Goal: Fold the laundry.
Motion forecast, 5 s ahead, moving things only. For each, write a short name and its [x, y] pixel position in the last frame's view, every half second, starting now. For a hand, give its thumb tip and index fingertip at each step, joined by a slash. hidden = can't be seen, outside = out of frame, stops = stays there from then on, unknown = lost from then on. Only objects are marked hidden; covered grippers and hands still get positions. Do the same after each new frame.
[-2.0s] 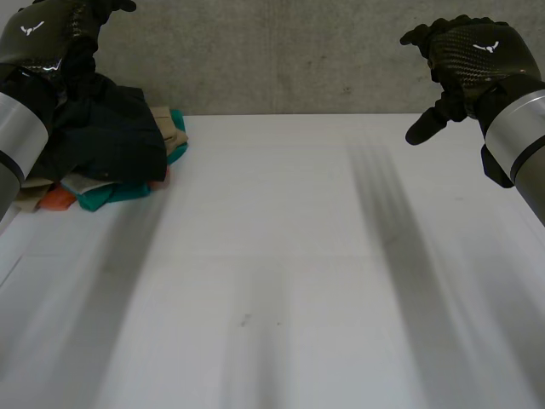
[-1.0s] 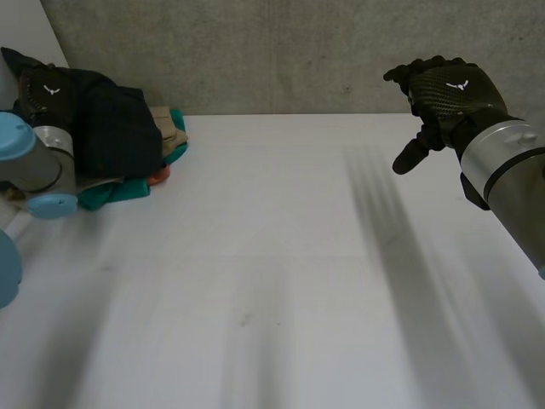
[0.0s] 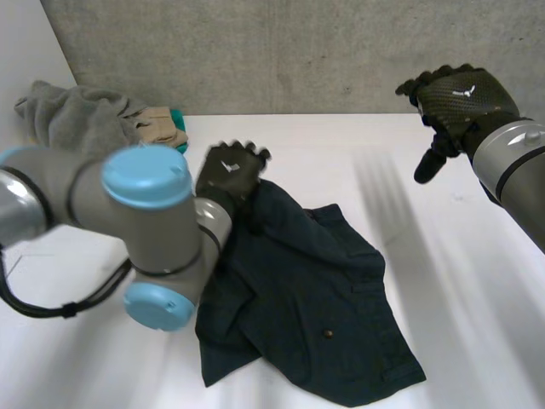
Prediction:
dark navy shorts: [302, 298] [293, 231] [284, 164] [278, 130] [285, 212] [283, 240] [283, 238] [270, 207] [251, 184] [251, 230] [248, 232]
left robot hand: [257, 228]/[268, 157] outside outside outside [183, 105]/[180, 67] [188, 169]/[192, 89] [169, 319]/[191, 270] [149, 228]/[163, 195] [132, 124]/[142, 97] [187, 145]/[196, 126] [195, 144]/[204, 126]
right robot hand: [419, 179]/[397, 91] outside outside outside [397, 99]/[384, 62] [393, 173]/[371, 97] [383, 300]/[361, 253] [413, 219]/[396, 189] [421, 186]/[404, 144] [344, 310]/[331, 238] [311, 321]/[300, 276]

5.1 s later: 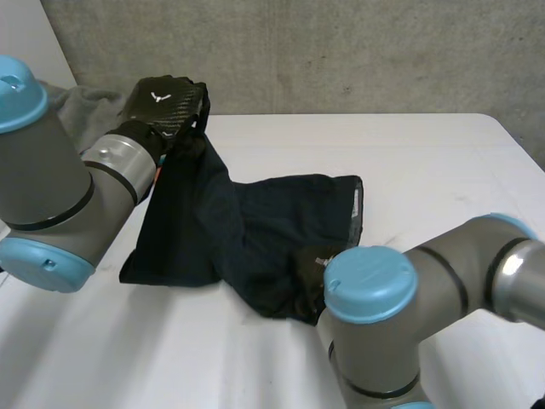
dark navy shorts: [247, 230] [324, 251] [313, 107] [314, 144] [318, 242] [318, 267] [316, 265] [316, 264] [317, 263] [314, 226] [316, 161]
left robot hand: [194, 143]/[203, 124] [196, 243]/[208, 222] [185, 74]/[194, 53] [187, 178]/[199, 153] [211, 261]/[235, 205] [218, 252]/[245, 191] [213, 240]/[230, 206] [207, 262]/[224, 236] [201, 333]/[229, 289] [166, 277]/[190, 243] [169, 188]/[187, 159]
right robot hand: [307, 317]/[296, 281] [443, 177]/[423, 153] [415, 70]/[402, 43] [411, 163]/[393, 136] [420, 278]/[395, 248] [427, 298]/[399, 265] [425, 296]/[397, 261] [425, 293]/[396, 258] [427, 290]/[398, 255] [481, 204]/[453, 170] [470, 135]/[448, 103]

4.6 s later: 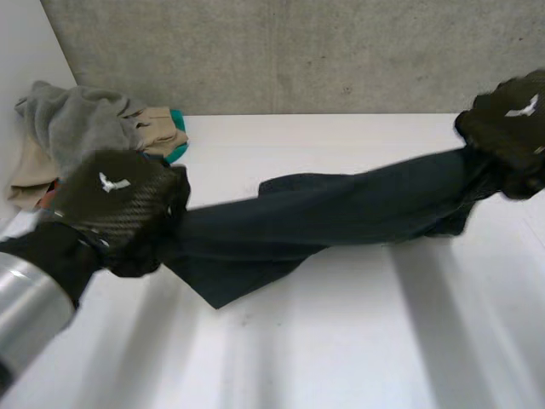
dark navy shorts: [313, 217] [316, 147] [319, 77] [314, 198] [313, 197] [309, 195] [314, 226] [330, 246] [345, 211] [349, 217] [359, 229]
left robot hand: [158, 260]/[181, 228] [172, 170]/[188, 142] [186, 81]/[196, 55] [206, 238]/[217, 211] [208, 224]/[221, 193] [209, 230]/[224, 200] [204, 283]/[226, 251] [217, 274]/[241, 239] [262, 160]/[278, 114] [257, 181]/[283, 106] [243, 195]/[265, 109]
right robot hand: [494, 183]/[467, 149] [464, 124]/[443, 92] [434, 64]/[419, 34] [415, 256]/[397, 221] [413, 268]/[400, 230] [401, 255]/[388, 222] [426, 265]/[409, 232] [450, 251]/[431, 219] [450, 187]/[429, 153] [448, 237]/[431, 198] [419, 208]/[402, 179]

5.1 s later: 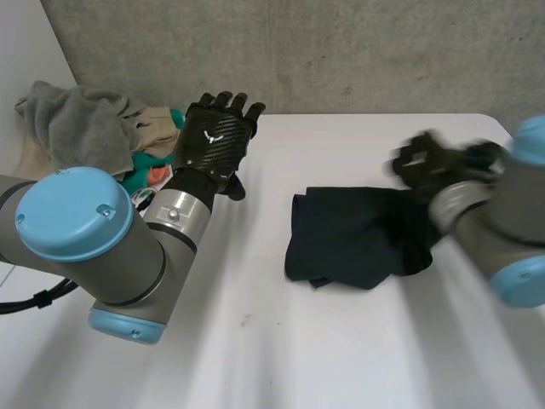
dark navy shorts: [362, 232] [350, 231] [342, 231] [340, 233] [342, 225] [429, 184] [498, 170] [506, 175] stops
left robot hand: [240, 196]/[261, 107] [295, 185]/[326, 116] [314, 199]/[344, 152] [296, 225]/[330, 171] [303, 248]/[374, 155] [314, 259]/[394, 158] [308, 211]/[369, 106] [210, 166]/[237, 93] [82, 123]/[78, 82] [116, 109]/[115, 35] [120, 142]/[120, 88]
right robot hand: [413, 196]/[395, 169] [406, 201]/[390, 147] [399, 220]/[387, 153] [398, 252]/[392, 185] [396, 259]/[389, 204] [482, 208]/[470, 170] outside outside [412, 244]/[381, 164] [424, 231]/[396, 149] [424, 237]/[399, 156]

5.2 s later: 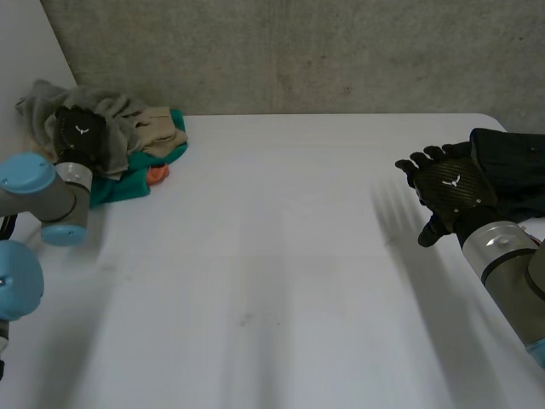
grey towel: [82, 130] [150, 175] [219, 221] [274, 257] [274, 249] [260, 55] [277, 239] [291, 187] [265, 70] [287, 153] [299, 239]
left robot hand: [104, 153]/[101, 118] [122, 166]/[128, 121] [139, 180]/[155, 124] [154, 201]/[179, 143] [173, 182]/[181, 164] outside [158, 95]/[167, 73] outside outside [153, 198]/[162, 175] [145, 264]/[168, 228]
right robot hand: [422, 243]/[397, 164] [401, 270]/[376, 188] [380, 298]/[354, 212] [345, 343]/[314, 255] [358, 311]/[338, 271] [453, 30]/[447, 2] [430, 285]/[370, 216] [338, 203]/[315, 138] outside [451, 223]/[433, 194] [473, 272]/[445, 244]

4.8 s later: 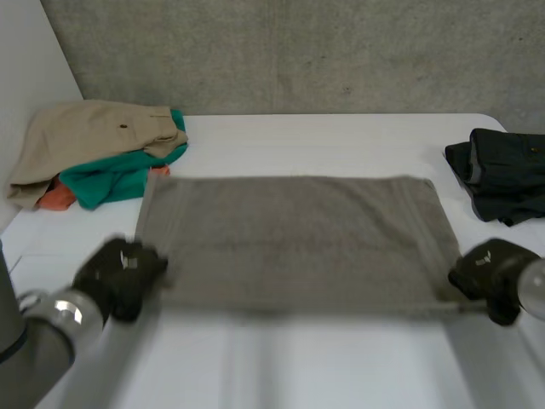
grey towel: [300, 245] [298, 230] [297, 228] [330, 229] [359, 233] [295, 236] [304, 238] [290, 244] [277, 247] stops
left robot hand: [136, 312]/[163, 271] [158, 193]/[175, 164] [166, 183]/[184, 122] [166, 188]/[184, 111] [162, 200]/[181, 118] [177, 195]/[196, 112] [234, 208]/[257, 127] [229, 211]/[246, 128] [228, 197]/[250, 110] [256, 190]/[294, 98] [284, 182]/[338, 87]
right robot hand: [490, 311]/[455, 283] [448, 215]/[430, 186] [446, 198]/[426, 144] outside outside [252, 258]/[227, 216] [367, 232]/[340, 186] [342, 245]/[308, 194] [304, 266]/[260, 198] [311, 286]/[271, 216] [318, 307]/[282, 233]

